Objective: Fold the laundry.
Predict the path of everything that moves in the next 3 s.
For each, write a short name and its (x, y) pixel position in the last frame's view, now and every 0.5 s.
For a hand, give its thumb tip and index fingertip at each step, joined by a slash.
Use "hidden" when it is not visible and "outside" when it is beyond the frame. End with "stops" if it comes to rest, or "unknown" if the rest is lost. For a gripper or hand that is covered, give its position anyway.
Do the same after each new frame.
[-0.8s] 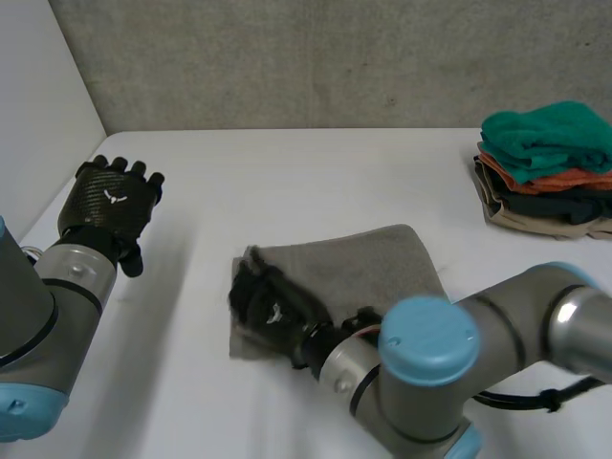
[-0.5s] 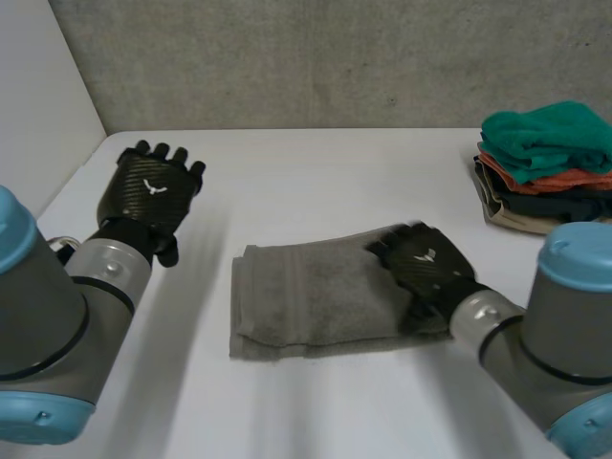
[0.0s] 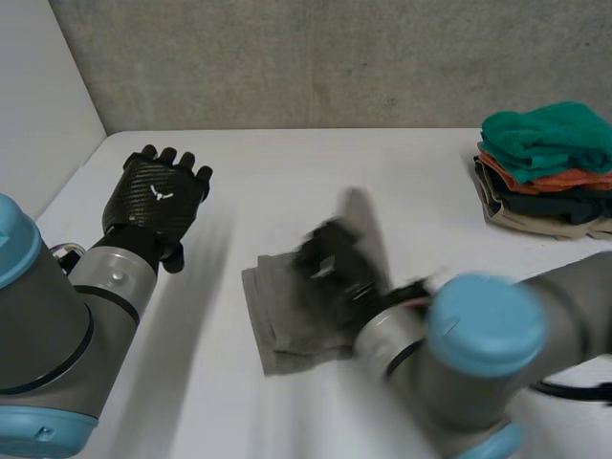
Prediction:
gray towel: (320, 292) (299, 306) (301, 308) (299, 308) (296, 306) (295, 260) (473, 158)
left robot hand: (174, 268)/(206, 171) (226, 237)/(242, 129) (273, 335)/(288, 246) (295, 243)/(349, 144) (309, 275)/(366, 173) (305, 256)/(363, 161) (295, 228)/(354, 127)
right robot hand: (335, 311)/(298, 262) (341, 276)/(309, 175) (346, 346)/(306, 268) (343, 368)/(290, 281) (334, 350)/(295, 285) (329, 297)/(303, 245) (506, 174)/(492, 140)

